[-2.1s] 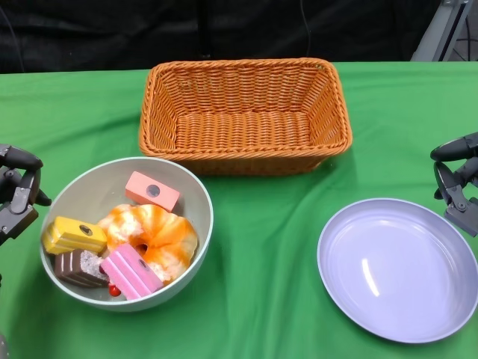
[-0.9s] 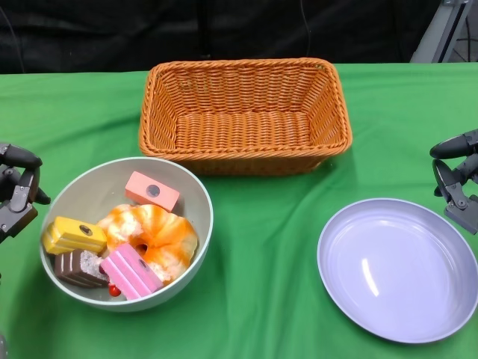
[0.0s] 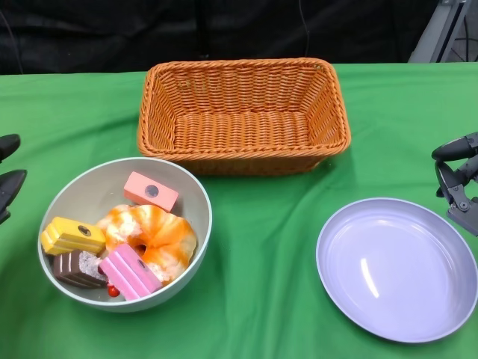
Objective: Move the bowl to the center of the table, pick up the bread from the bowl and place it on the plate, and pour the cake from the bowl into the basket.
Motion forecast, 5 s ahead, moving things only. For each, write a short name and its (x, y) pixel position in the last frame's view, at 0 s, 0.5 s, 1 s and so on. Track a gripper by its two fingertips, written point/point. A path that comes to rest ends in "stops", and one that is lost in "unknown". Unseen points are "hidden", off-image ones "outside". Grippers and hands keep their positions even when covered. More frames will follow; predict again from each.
pale gray-green bowl: (126, 234) (126, 234) (126, 234) (127, 234) (134, 235) (150, 239) (171, 243) (197, 247) (225, 250) (234, 251) (235, 251)
ring-shaped bread: (154, 245) (154, 245) (154, 245) (155, 245) (160, 246) (174, 249) (194, 252) (218, 256) (243, 259) (251, 261) (253, 261)
ring-shaped bread: (134, 242) (134, 242) (134, 242) (134, 242) (139, 244) (151, 246) (169, 250) (192, 254) (217, 257) (226, 257) (228, 257)
yellow cake slice: (74, 236) (74, 236) (74, 236) (75, 236) (81, 242) (97, 246) (118, 252) (144, 256) (170, 260) (179, 256) (181, 255)
chocolate cake slice: (81, 268) (81, 268) (81, 268) (83, 269) (92, 273) (109, 278) (131, 283) (158, 288) (185, 291) (191, 289) (192, 289)
bright pink cake slice: (131, 273) (131, 273) (131, 273) (132, 273) (142, 274) (160, 278) (182, 282) (210, 287) (238, 291) (242, 292) (243, 292)
salmon pink cake slice: (152, 191) (152, 191) (152, 191) (152, 192) (155, 193) (167, 196) (185, 199) (207, 202) (232, 205) (244, 206) (246, 206)
left gripper: (26, 171)/(19, 138) (33, 184)/(19, 159) (46, 182)/(41, 174) (60, 184)/(66, 186) (53, 190)/(74, 195) (66, 194)/(87, 201) (84, 197)/(106, 206) (110, 201)/(131, 211) (140, 204)/(158, 212) (150, 199)/(160, 199) (128, 192)/(131, 175)
right gripper: (437, 162)/(432, 156) (437, 162)/(432, 156) (436, 163)/(431, 157) (435, 165)/(430, 158) (435, 165)/(430, 158) (432, 165)/(426, 159) (431, 166)/(425, 159) (429, 167)/(424, 160) (426, 168)/(423, 160) (425, 167)/(421, 159) (419, 173)/(414, 165)

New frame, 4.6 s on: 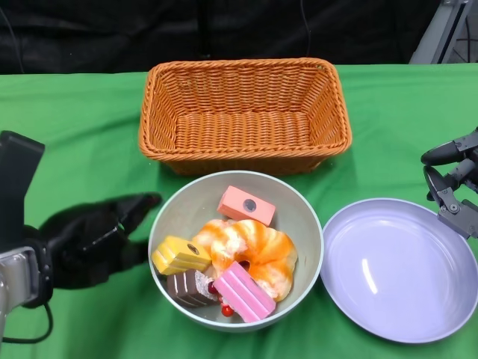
left gripper: (152, 197)/(161, 197) (122, 191)/(124, 170) (95, 186)/(95, 155) (84, 188)/(97, 177) (87, 192)/(101, 186) (94, 194)/(108, 188) (99, 193)/(113, 187) (102, 193)/(116, 187) (104, 194)/(118, 189) (105, 196)/(119, 191) (107, 199)/(121, 194)
right gripper: (425, 167)/(420, 159) (417, 174)/(412, 166) (403, 185)/(397, 175) (362, 216)/(347, 188) (319, 250)/(291, 195) (282, 257)/(242, 201) (273, 268)/(230, 220) (274, 281)/(229, 235) (271, 269)/(229, 221) (271, 270)/(229, 221) (267, 274)/(221, 224)

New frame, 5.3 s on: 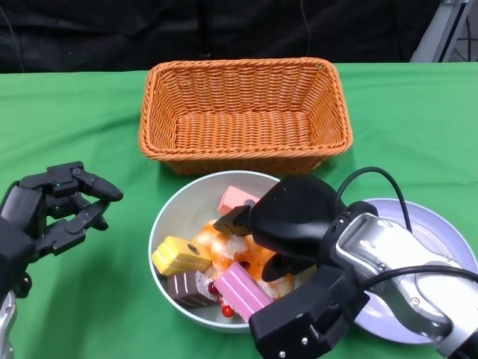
ring-shaped bread: (253, 261) (253, 261) (253, 261) (254, 267) (252, 264) (251, 257) (250, 248) (248, 241) (246, 229) (252, 219) (286, 209)
bright pink cake slice: (243, 292) (243, 292) (240, 294) (238, 296) (241, 291) (246, 285) (253, 284) (253, 301) stops
salmon pink cake slice: (246, 206) (246, 206) (249, 208) (254, 212) (248, 209) (240, 205) (233, 204) (230, 204) (231, 204) (238, 206) (239, 206)
left gripper: (108, 200)/(122, 197) (112, 204)/(126, 200) (112, 206)/(127, 202) (113, 208)/(128, 204) (114, 209)/(129, 206) (115, 211)/(131, 207) (116, 213)/(132, 209) stops
right gripper: (263, 278)/(213, 226) (251, 272)/(196, 218) (255, 280)/(208, 233) (249, 272)/(208, 241) (241, 264)/(204, 239) (237, 255)/(205, 232) (238, 246)/(206, 222) (236, 237)/(203, 214) (235, 219)/(202, 193) (246, 206)/(212, 176) (283, 194)/(249, 159)

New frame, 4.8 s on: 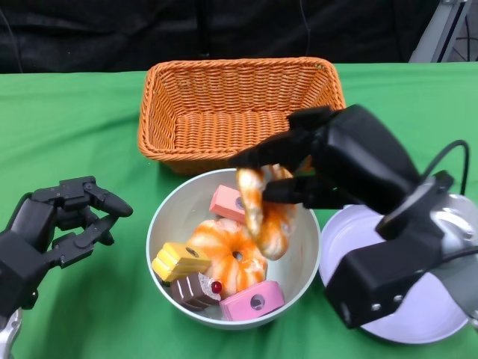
ring-shaped bread: (266, 209) (315, 207) (353, 232) (363, 247) (366, 258) (361, 263) (356, 272) (354, 286) stops
left gripper: (117, 215)/(133, 212) (115, 215)/(131, 212) (112, 216)/(128, 214) (111, 212)/(126, 210) (109, 209)/(125, 206) stops
right gripper: (262, 195)/(228, 162) (314, 192)/(280, 154) (351, 219)/(314, 188) (359, 233)/(322, 206) (357, 246)/(324, 222) (347, 251)/(319, 226) (346, 258)/(315, 218) (353, 268)/(314, 214) (361, 252)/(320, 192) (356, 228)/(313, 158) (323, 233)/(280, 165)

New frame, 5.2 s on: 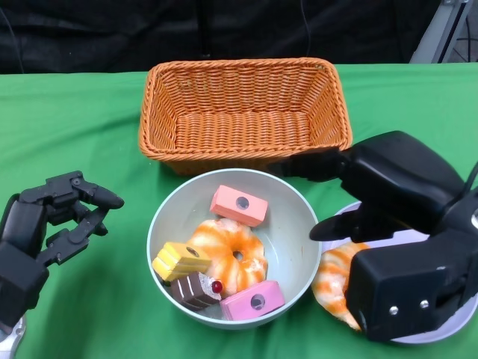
pale gray-green bowl: (234, 249) (234, 249) (234, 249) (234, 248) (234, 247) (235, 245) (237, 242) (239, 238) stops
yellow cake slice: (180, 260) (180, 260) (180, 260) (181, 261) (182, 261) (185, 262) (190, 264) (195, 266) stops
chocolate cake slice: (196, 291) (196, 291) (196, 291) (197, 291) (199, 290) (203, 290) (210, 289) (217, 287) stops
bright pink cake slice: (252, 301) (252, 301) (252, 301) (252, 301) (254, 299) (258, 296) (264, 292) (270, 287) stops
right gripper: (310, 235)/(267, 168) (284, 246)/(240, 185) (259, 257)/(214, 201) (241, 263)/(196, 213) (234, 259)/(190, 215) (230, 259)/(188, 219) (233, 263)/(192, 228) (236, 268)/(196, 236) (240, 269)/(200, 238) (248, 274)/(205, 238) (256, 276)/(211, 237)

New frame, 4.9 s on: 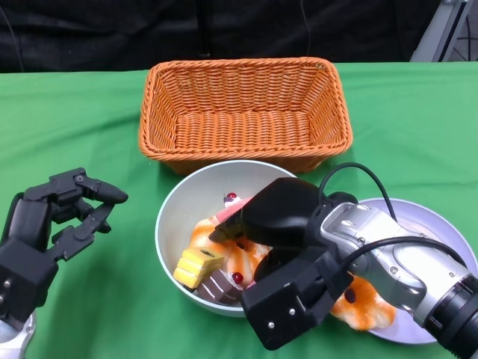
salmon pink cake slice: (239, 212) (243, 212) (246, 212) (249, 213) (252, 213) (255, 214) (256, 214) stops
right gripper: (255, 277)/(209, 238) (259, 270)/(219, 233) (262, 269)/(223, 233) (266, 273)/(226, 235) (270, 277)/(230, 237) (274, 280)/(233, 239) (276, 280)/(235, 240) (279, 281)/(238, 243) (279, 282)/(239, 246) (278, 282)/(239, 249) (278, 281)/(238, 250)

